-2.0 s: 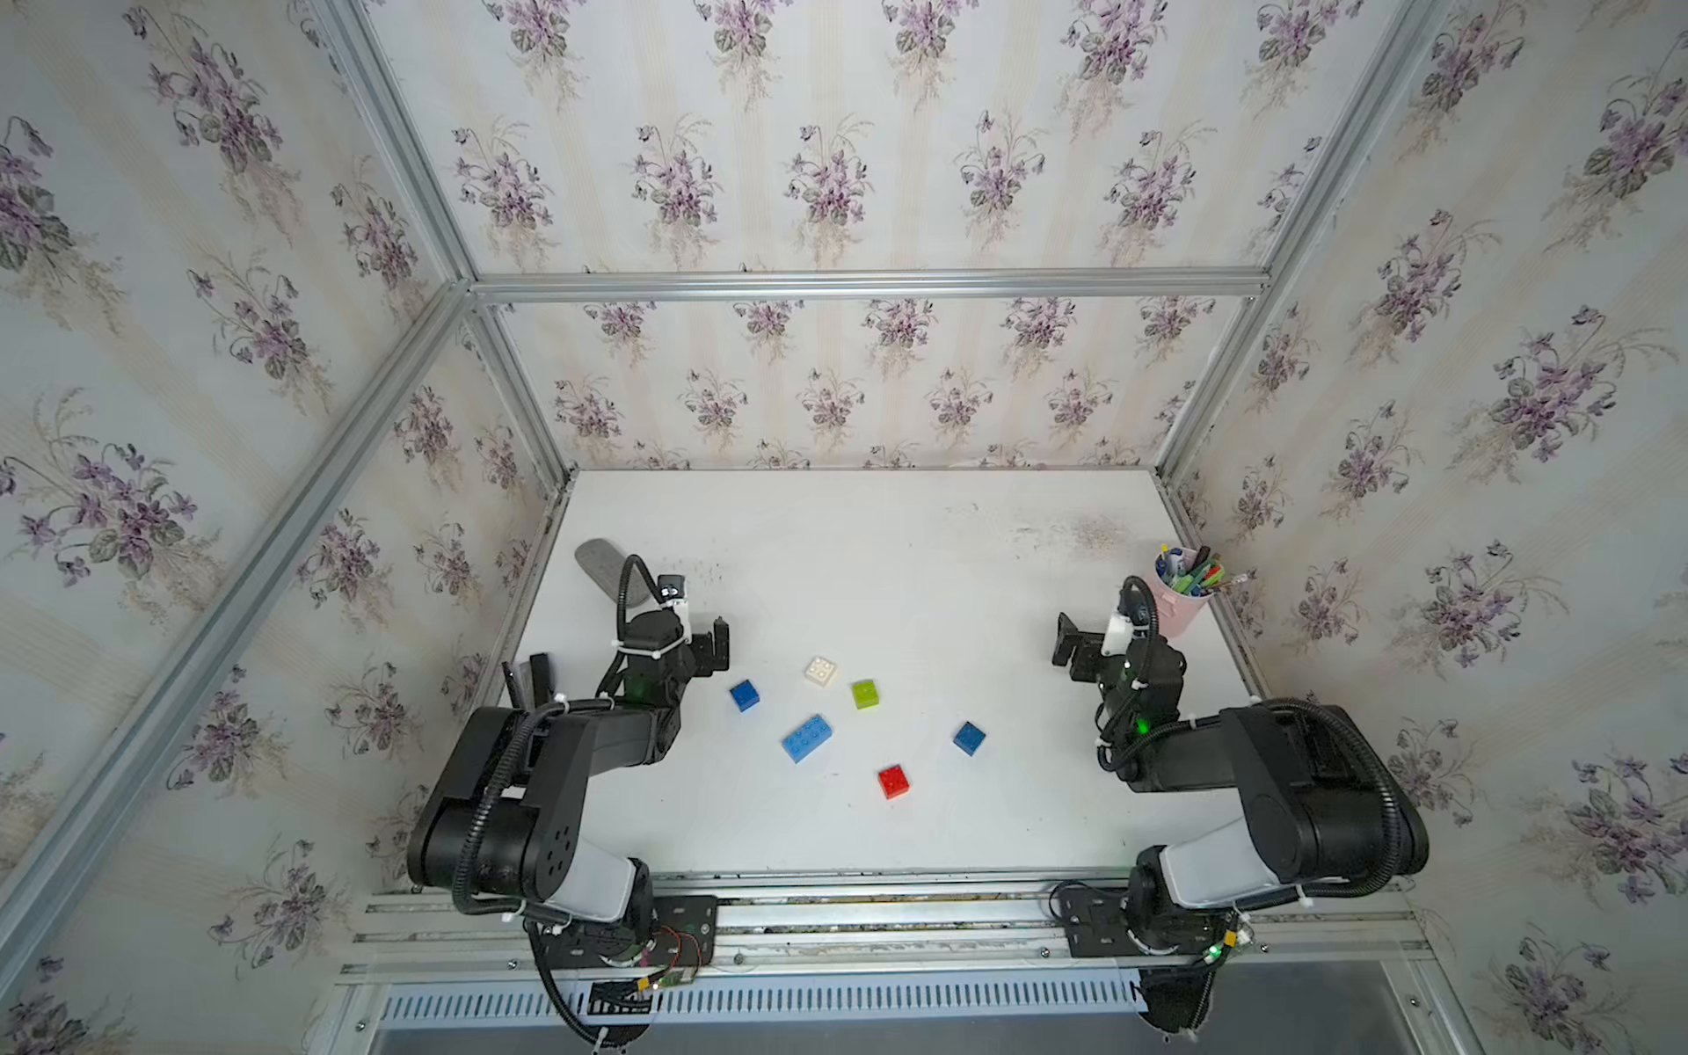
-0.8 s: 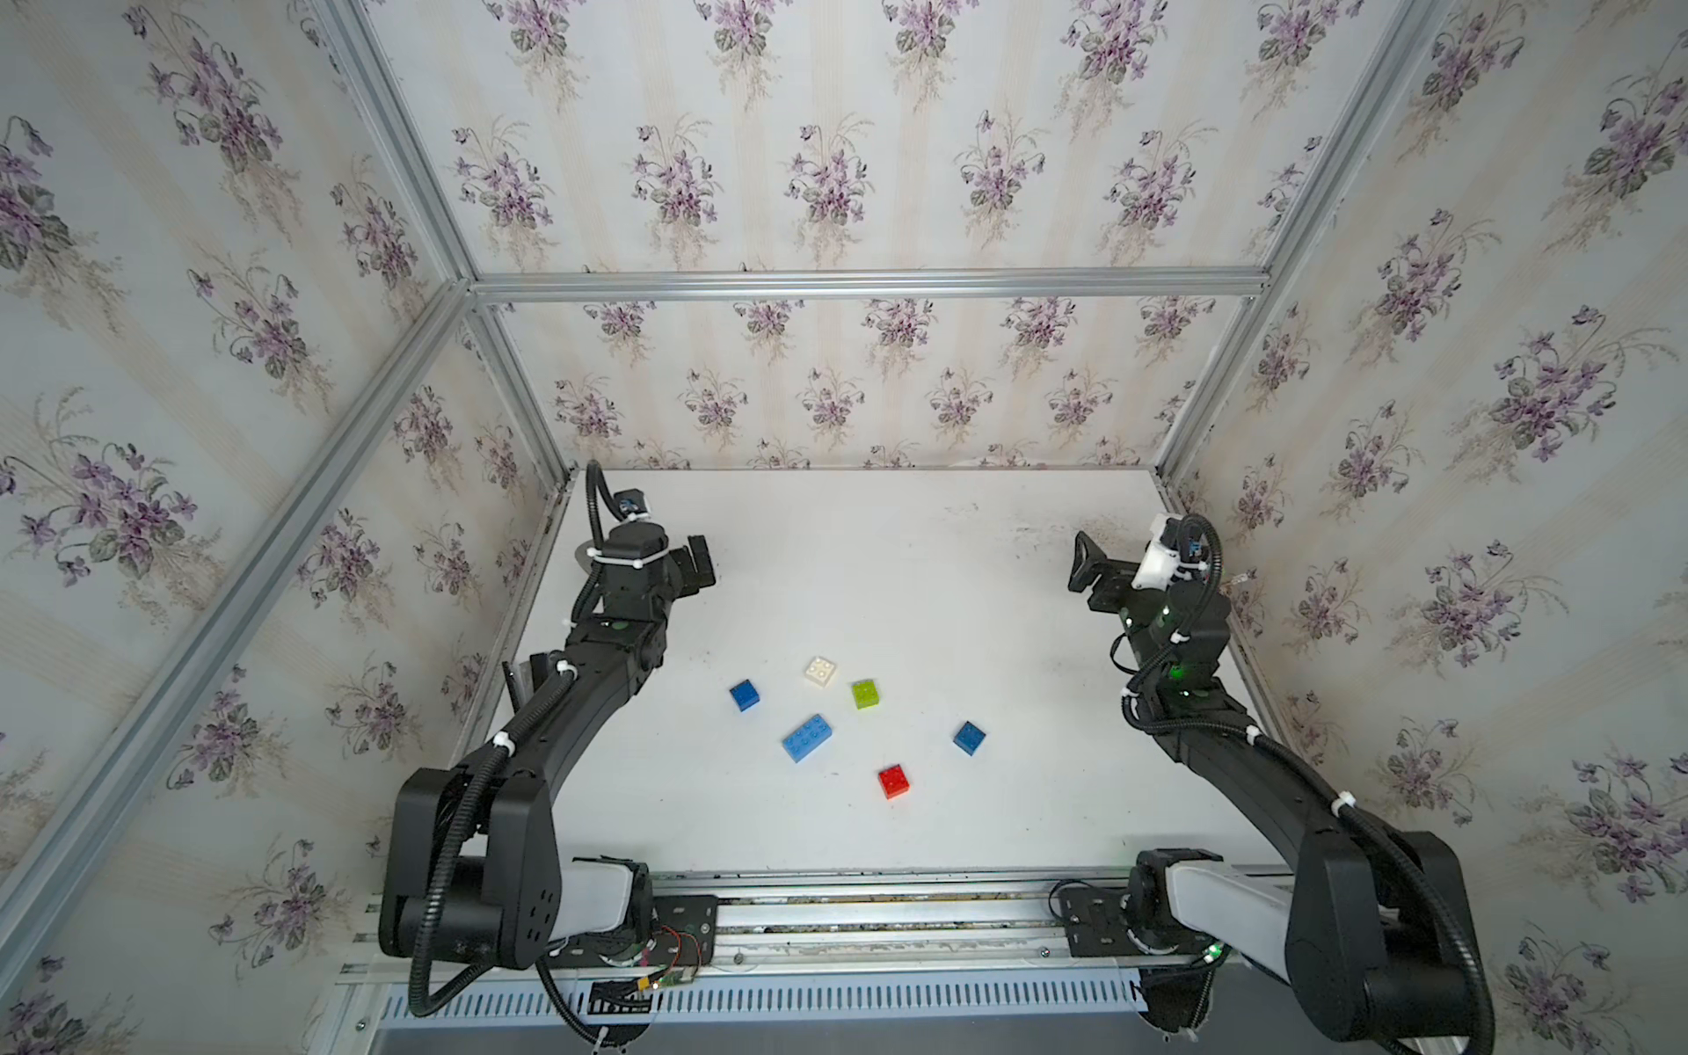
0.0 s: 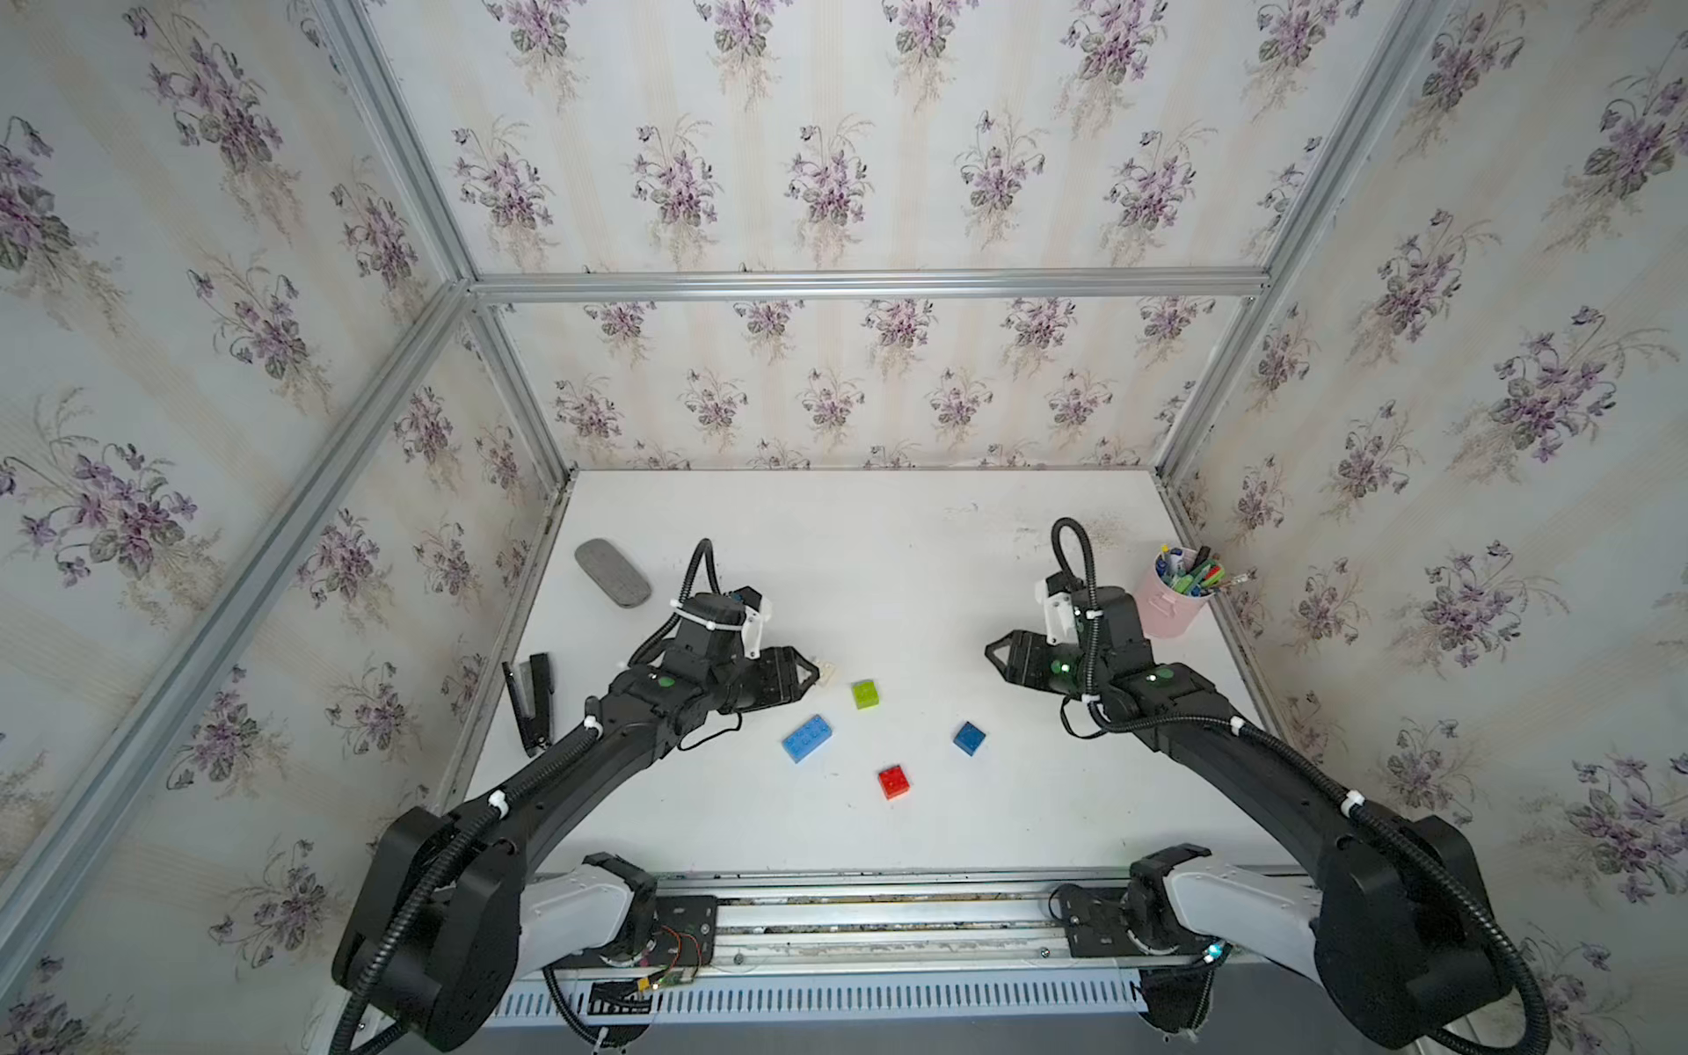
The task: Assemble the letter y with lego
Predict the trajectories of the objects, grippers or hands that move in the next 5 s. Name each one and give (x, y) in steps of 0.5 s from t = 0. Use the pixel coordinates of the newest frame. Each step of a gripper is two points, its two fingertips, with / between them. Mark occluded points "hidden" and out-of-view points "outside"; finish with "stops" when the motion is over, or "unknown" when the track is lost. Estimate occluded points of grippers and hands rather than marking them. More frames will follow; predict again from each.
lime green square brick: (865, 694) (865, 694) (870, 694) (897, 696) stops
robot's left gripper: (787, 680)/(818, 672) (835, 697)/(871, 691) (866, 689)/(903, 685) (888, 682)/(927, 679) (856, 710)/(890, 709) (871, 717)/(896, 716) (868, 704)/(889, 705) (866, 695)/(891, 695) (849, 701)/(877, 702) stops
robot's right gripper: (989, 650)/(1018, 657) (963, 705)/(998, 710) (967, 713)/(1003, 719) (949, 725)/(985, 727) (938, 740)/(971, 737) (933, 748)/(961, 742) (938, 750)/(967, 743) (939, 749)/(967, 742) (933, 750)/(963, 741) (941, 752)/(961, 745) (931, 724)/(948, 718)

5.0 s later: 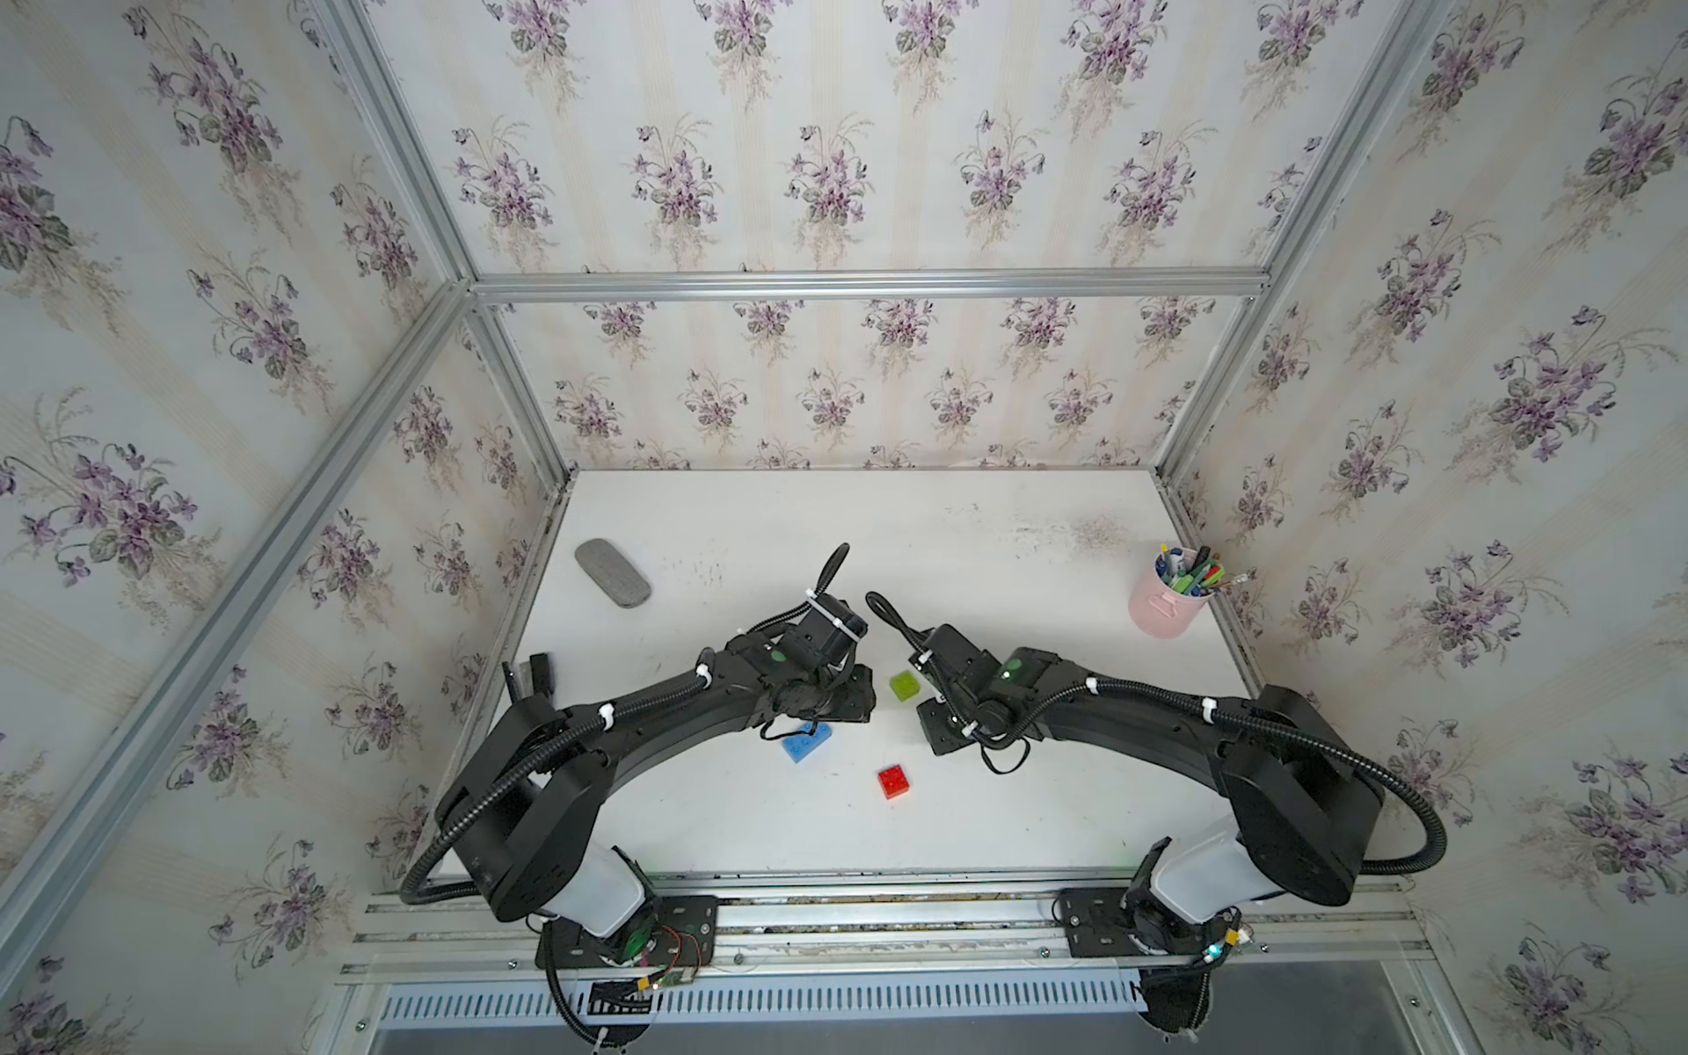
long light blue brick: (807, 736) (807, 736) (807, 736) (807, 736) (807, 736) (807, 736) (807, 736) (807, 736) (807, 736) hidden (854, 725)
robot's left gripper: (842, 700)/(874, 701) (817, 718)/(858, 717) (812, 726)/(855, 723) (811, 728)/(855, 725) (810, 730)/(854, 727) (809, 732)/(852, 729) (809, 731)/(852, 728) (809, 730)/(852, 727) (776, 759)/(822, 751) (787, 745)/(835, 736) (823, 719)/(869, 713)
robot's right gripper: (932, 729)/(949, 722) (920, 687)/(936, 679) (910, 685)/(925, 678) (906, 689)/(920, 681) (905, 691)/(920, 683) (903, 694)/(918, 685) (898, 680)/(913, 672) (889, 655)/(916, 642) (919, 664)/(952, 652) (945, 692)/(980, 685) (946, 699)/(980, 693)

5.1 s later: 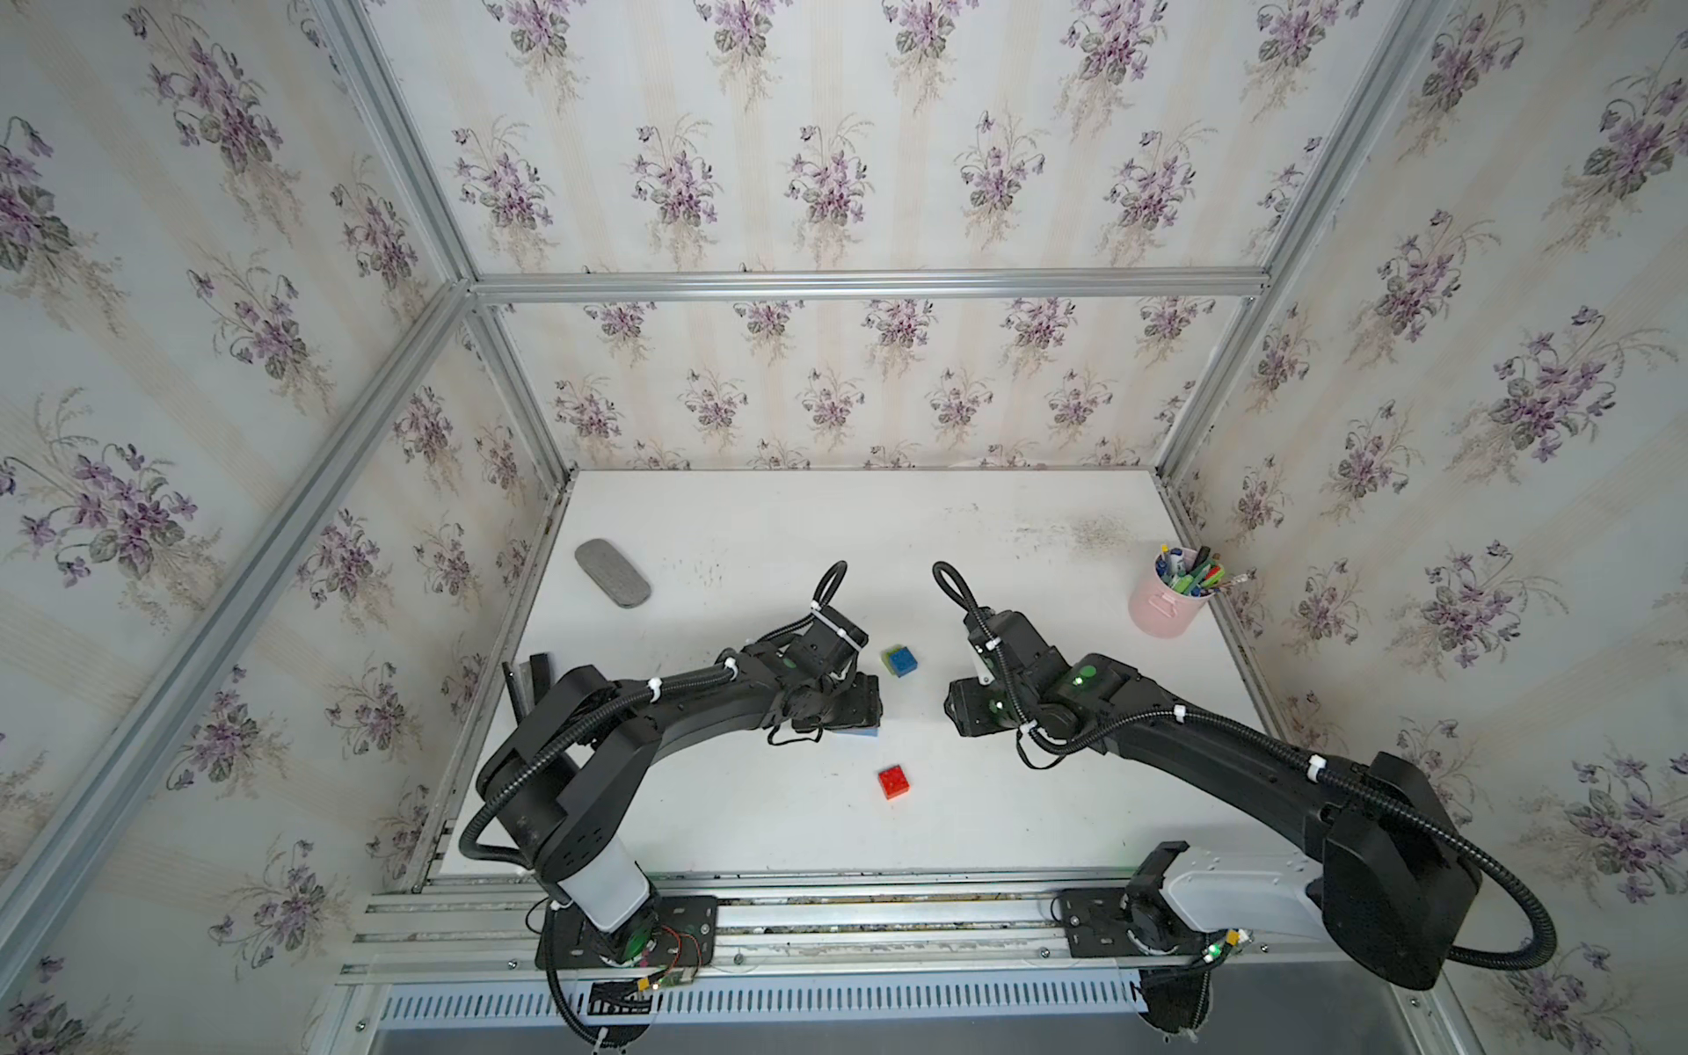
robot's left gripper: (835, 715)/(880, 710) (843, 716)/(885, 715) (836, 739)/(858, 739) (830, 727)/(856, 727) (794, 742)/(828, 742) (788, 746)/(825, 745) (787, 748)/(825, 746) (786, 760)/(826, 759) stops
robot's right gripper: (948, 707)/(982, 701) (950, 722)/(982, 717) (936, 733)/(966, 727) (902, 763)/(931, 753) (873, 783)/(903, 771) (876, 783)/(901, 772) (882, 762)/(899, 754) (904, 721)/(916, 708) (887, 717)/(895, 701) stops

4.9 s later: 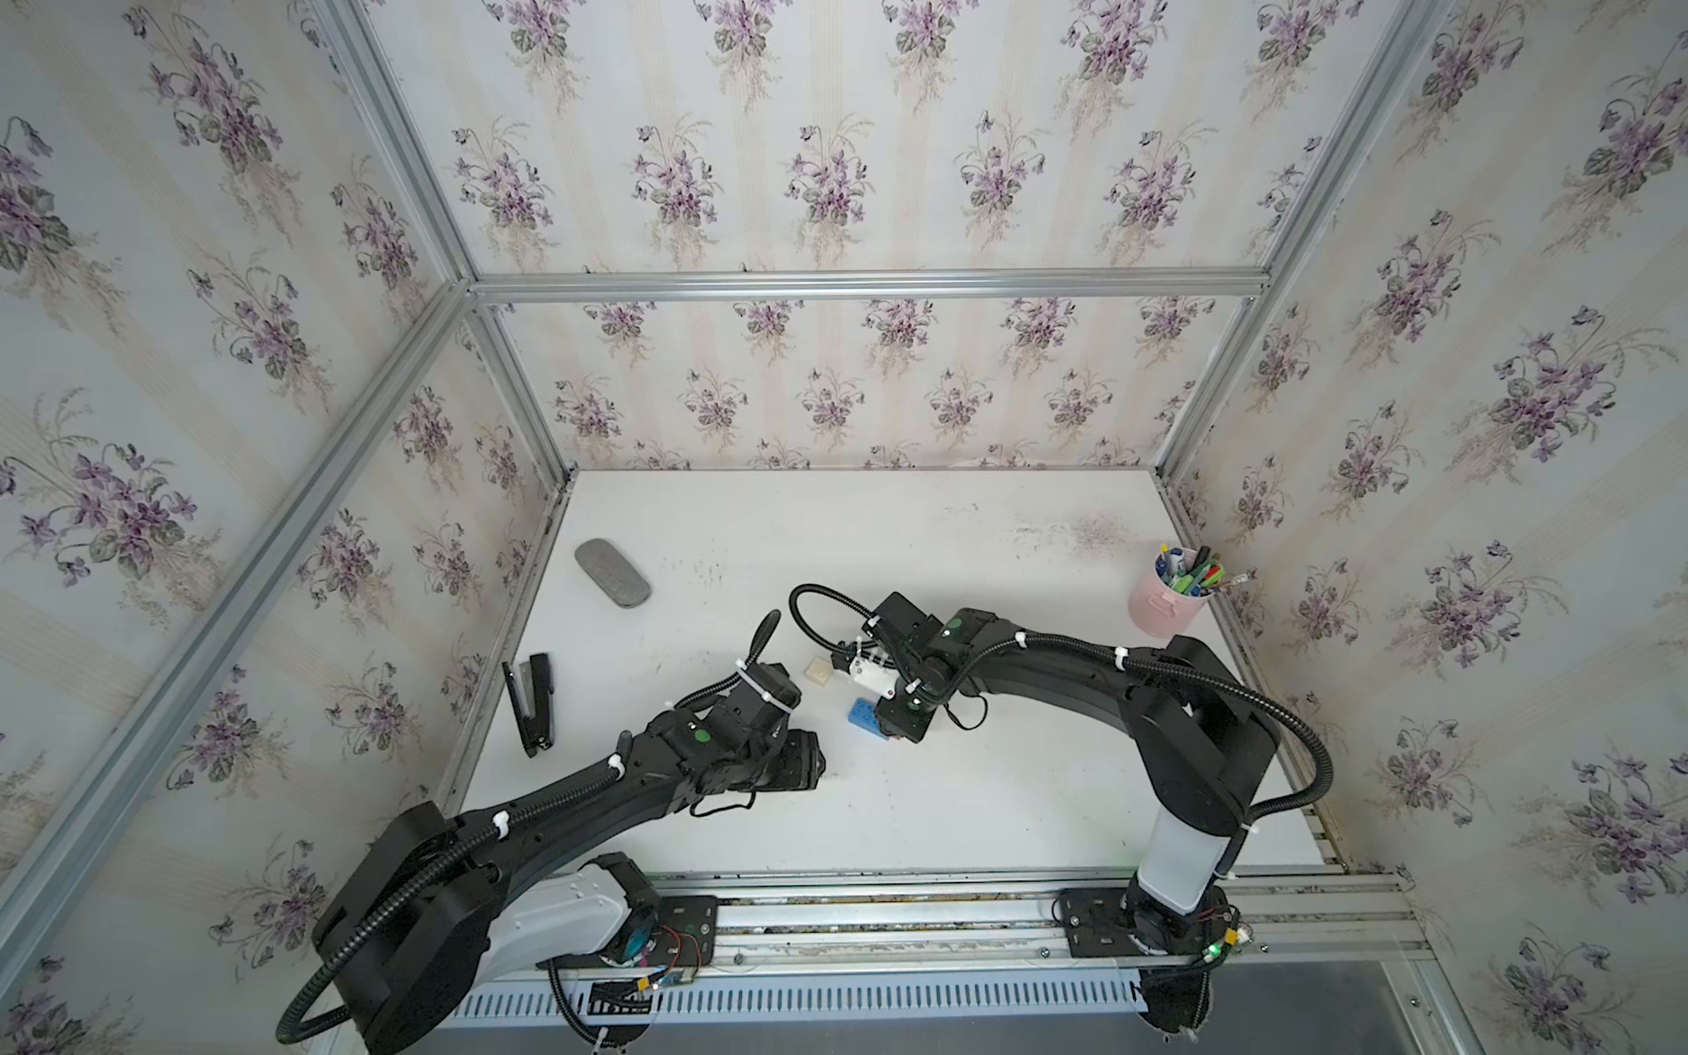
robot's left gripper: (784, 767)/(823, 765) (783, 767)/(823, 765) (782, 769)/(822, 766) (781, 768)/(821, 765) (781, 761)/(826, 757) (769, 719)/(815, 712) (801, 672)/(842, 671) (806, 666)/(844, 670) stops
robot's right gripper: (887, 728)/(894, 713) (883, 731)/(890, 716) (881, 734)/(890, 719) (885, 730)/(894, 715) (889, 728)/(904, 702) (898, 699)/(919, 678) (917, 730)/(938, 716) stops

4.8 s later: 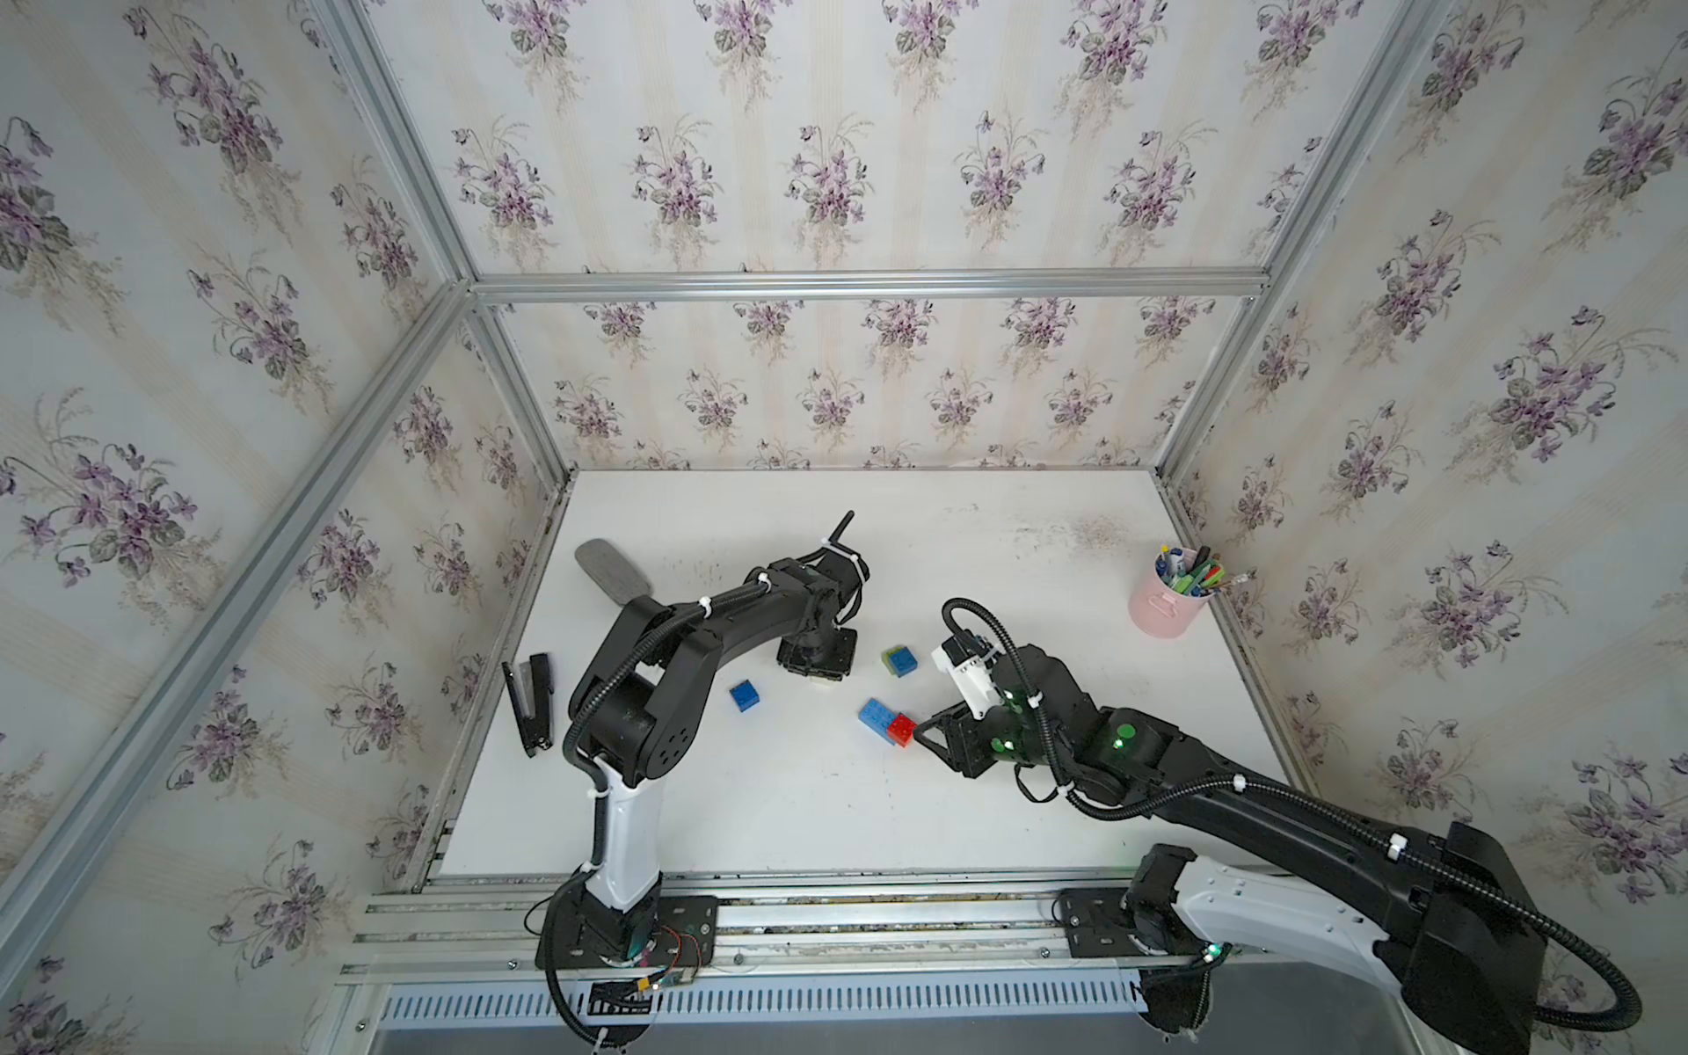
cream white square brick: (820, 670) hidden hidden hidden hidden hidden hidden hidden hidden (861, 709) (862, 709)
robot's left gripper: (817, 671)/(837, 674) (830, 672)/(850, 677) (853, 696)/(872, 704) (860, 701)/(878, 710) (859, 697)/(877, 707) (856, 697)/(874, 708) (852, 702)/(869, 713) (857, 698)/(874, 708) (851, 687)/(884, 707) (806, 668)/(848, 684) (701, 701)/(748, 689)
robot's right gripper: (915, 732)/(933, 722) (922, 742)/(939, 732) (929, 753)/(947, 742) (929, 753)/(947, 743) (928, 752)/(946, 741) (928, 750)/(946, 740) (930, 750)/(948, 740) (933, 751)/(951, 740) (933, 751)/(951, 740) (911, 750)/(933, 735) (843, 741)/(864, 721)

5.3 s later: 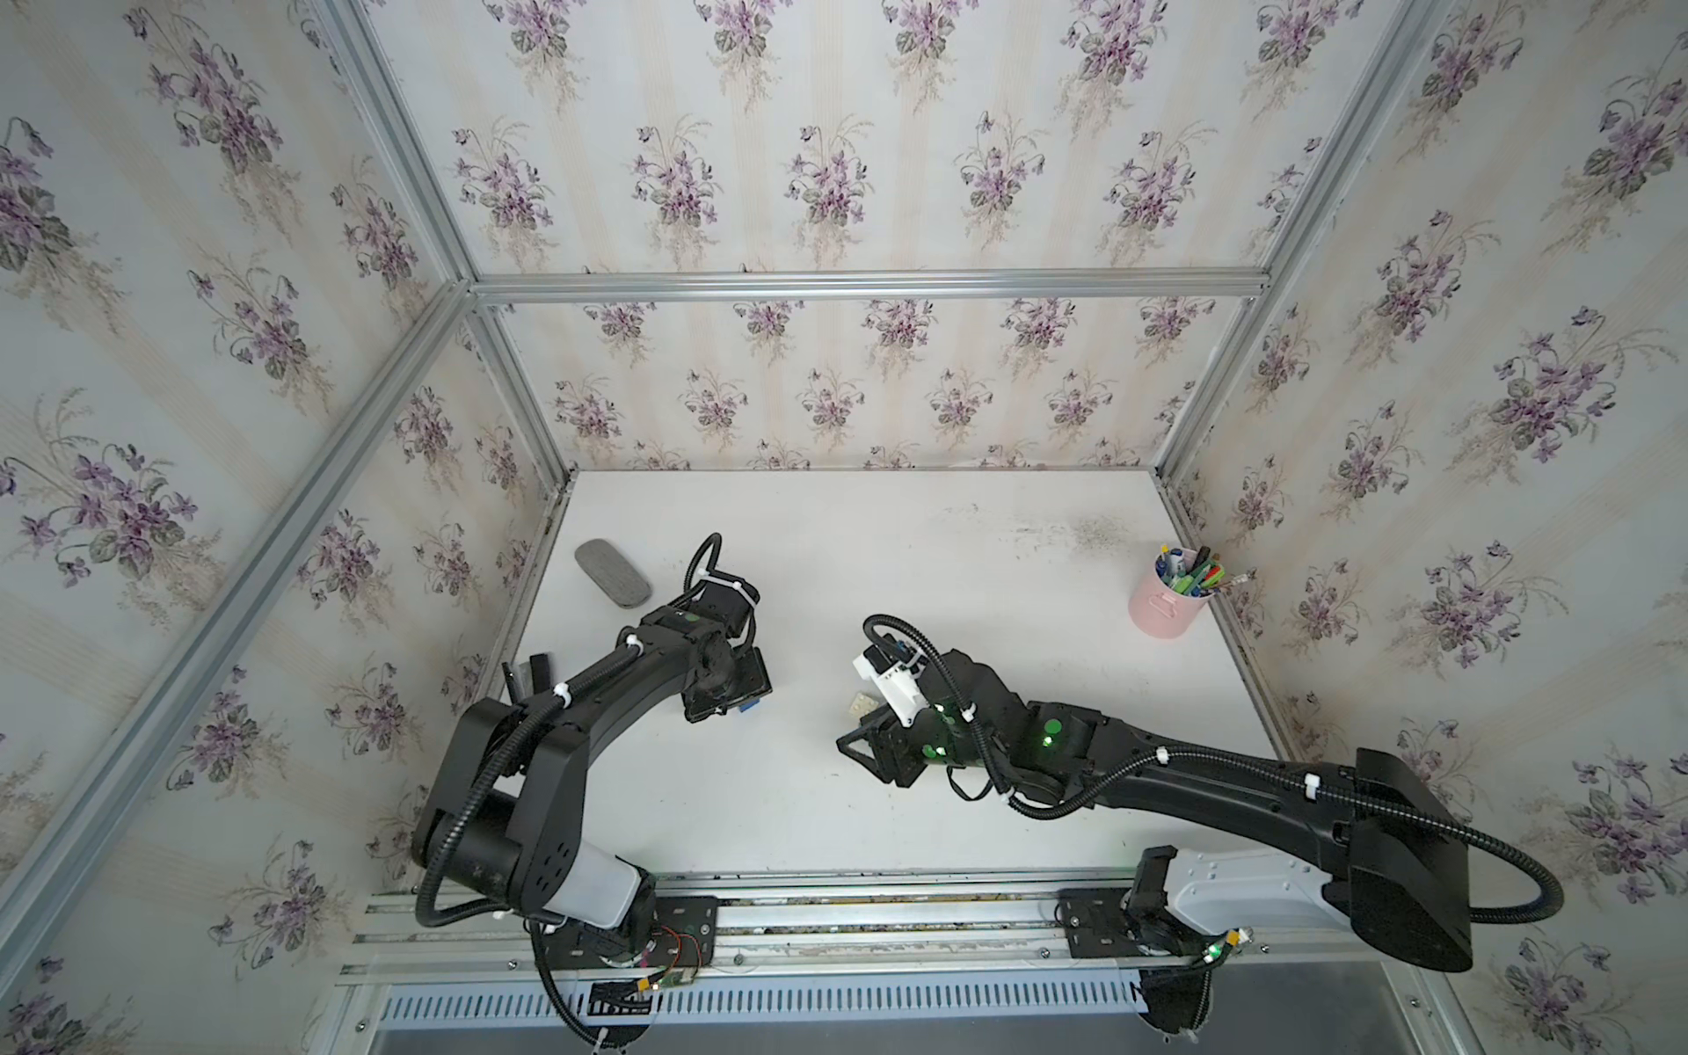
dark blue square brick: (744, 694) (744, 694) (755, 697) (793, 718) (805, 723) hidden hidden (797, 720) stops
robot's left gripper: (716, 705)/(759, 687) (731, 696)/(763, 683) (744, 695)/(764, 688) (791, 715)/(811, 714) (790, 720)/(827, 723) (773, 726)/(809, 732) (756, 730)/(800, 734) (728, 752)/(774, 749) stops
robot's right gripper: (839, 745)/(860, 725) (844, 748)/(866, 728) (852, 748)/(874, 729) (880, 748)/(904, 731) (887, 743)/(913, 727) (885, 739)/(915, 720) (872, 720)/(904, 697) (870, 727)/(897, 703) (874, 737)/(893, 719) stops

